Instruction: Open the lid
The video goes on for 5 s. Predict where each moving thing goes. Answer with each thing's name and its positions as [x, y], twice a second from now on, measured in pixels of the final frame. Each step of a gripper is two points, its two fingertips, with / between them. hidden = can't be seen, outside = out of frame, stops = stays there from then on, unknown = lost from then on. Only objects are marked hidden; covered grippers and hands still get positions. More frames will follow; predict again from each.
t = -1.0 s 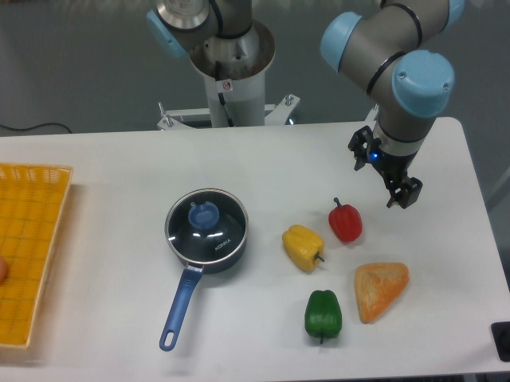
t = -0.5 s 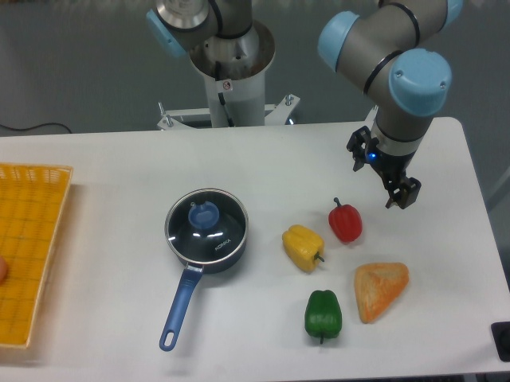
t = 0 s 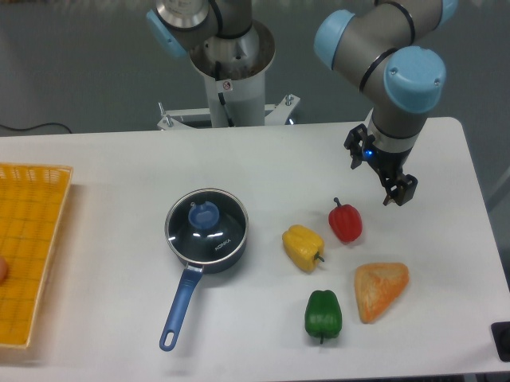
gripper: [388, 201]/[357, 168] [376, 198]/[346, 165] [339, 190]/[311, 158] [295, 179]/[260, 153] [250, 173]/[210, 157] [236, 184]/[194, 174] [224, 197]/[179, 193] [221, 203]/[176, 204] [226, 203]/[182, 208] [226, 204]/[182, 210] [222, 208]/[179, 214]

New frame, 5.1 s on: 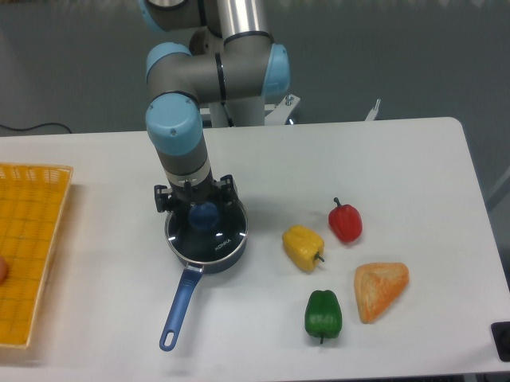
glass lid with blue knob: [206, 225] [206, 225] [206, 225] [206, 225] [206, 225] [206, 225] [202, 226] [204, 224] [209, 222] [214, 220] [218, 218]
gripper: [223, 208]/[179, 215] [223, 210]/[180, 216] [227, 213]/[184, 220] [225, 216]/[183, 223] [224, 216]/[182, 222] [222, 216]/[182, 220] [216, 217]/[185, 219] [213, 217]/[189, 219] [211, 216]/[190, 218] [221, 210]/[198, 212] [228, 207]/[205, 208]

